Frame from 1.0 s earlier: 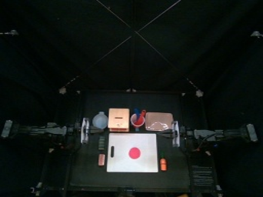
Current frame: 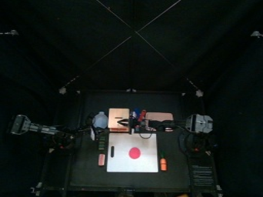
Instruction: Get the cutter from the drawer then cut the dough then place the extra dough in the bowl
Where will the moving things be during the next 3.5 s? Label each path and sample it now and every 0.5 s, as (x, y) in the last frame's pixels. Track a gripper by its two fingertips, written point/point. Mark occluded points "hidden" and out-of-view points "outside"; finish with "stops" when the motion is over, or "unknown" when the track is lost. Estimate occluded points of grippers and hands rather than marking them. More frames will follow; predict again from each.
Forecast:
left gripper: (108, 132)/(108, 130) (114, 134)/(113, 133) (118, 134)/(117, 133) (120, 133)/(119, 132) (120, 131)/(118, 129) (122, 130)/(118, 129) (121, 132)/(119, 130) (121, 136)/(119, 134)
right gripper: (118, 121)/(118, 123) (114, 119)/(114, 121) stops

